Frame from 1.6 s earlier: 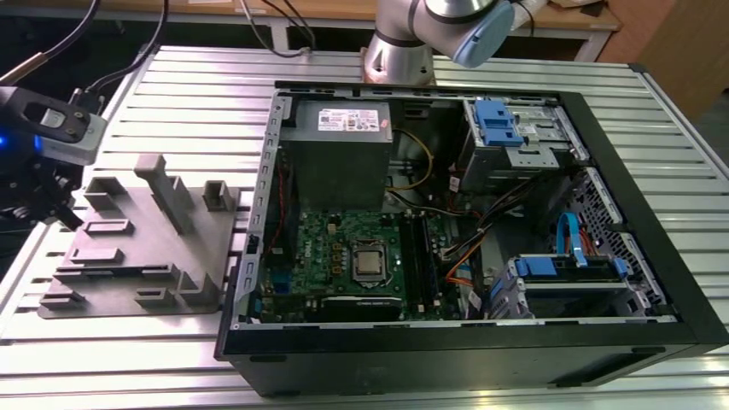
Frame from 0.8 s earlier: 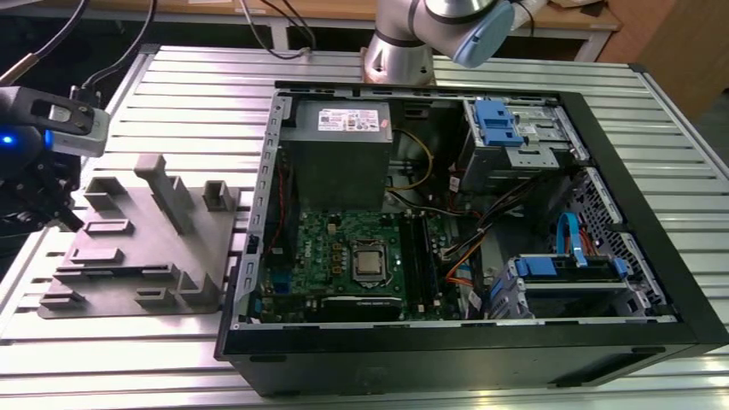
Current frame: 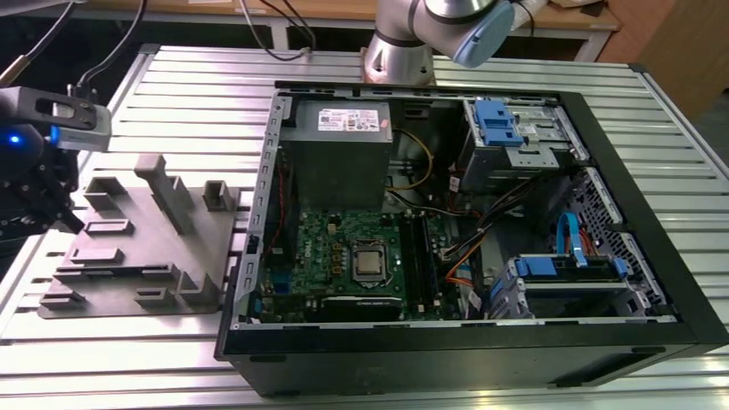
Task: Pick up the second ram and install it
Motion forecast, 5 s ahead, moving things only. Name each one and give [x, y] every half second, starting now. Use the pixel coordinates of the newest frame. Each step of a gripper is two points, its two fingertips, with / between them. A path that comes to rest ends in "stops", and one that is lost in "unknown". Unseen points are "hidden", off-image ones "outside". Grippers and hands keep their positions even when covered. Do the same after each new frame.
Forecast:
gripper: [77, 244]/[77, 244] [78, 245]/[78, 245] [78, 248]/[78, 248] [81, 250]/[81, 250] [89, 251]/[89, 251] [89, 251]/[89, 251] [90, 252]/[90, 252] [90, 252]/[90, 252] [91, 254]/[91, 254] [92, 257]/[92, 257] [94, 261]/[94, 261]

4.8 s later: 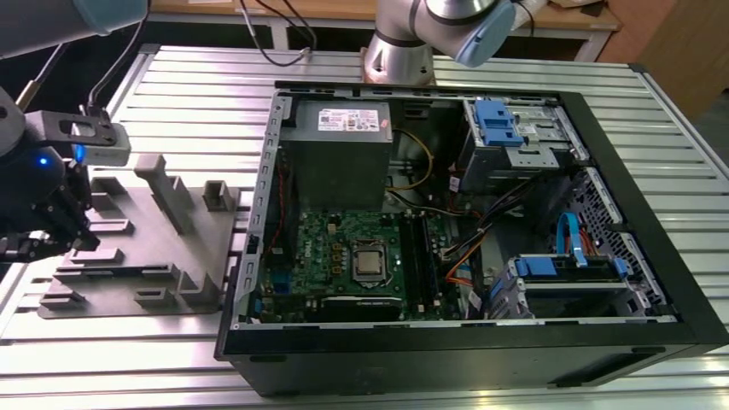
gripper: [93, 260]/[93, 260] [94, 263]/[94, 263] [96, 268]/[96, 268] [98, 270]/[98, 270] [101, 272]/[101, 272] [103, 274]/[103, 274] [104, 275]/[104, 275] [105, 275]/[105, 275] [106, 271]/[103, 279] [108, 266]/[101, 284] [108, 267]/[102, 285]

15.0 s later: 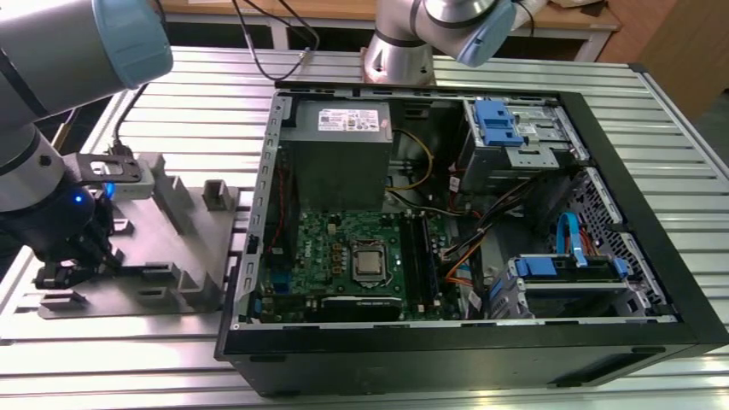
black RAM stick: [115, 272] [115, 272] [114, 271] [114, 270] [114, 270] [113, 269] [112, 268] [111, 268] [108, 265] [105, 262] [101, 258]
gripper: [116, 282]/[116, 282] [115, 281]/[115, 281] [115, 281]/[115, 281] [115, 281]/[115, 281] [114, 281]/[114, 281] [115, 280]/[115, 280] [114, 281]/[114, 281] [113, 279]/[113, 279] [109, 276]/[109, 276] [105, 272]/[105, 272] [100, 268]/[100, 268]

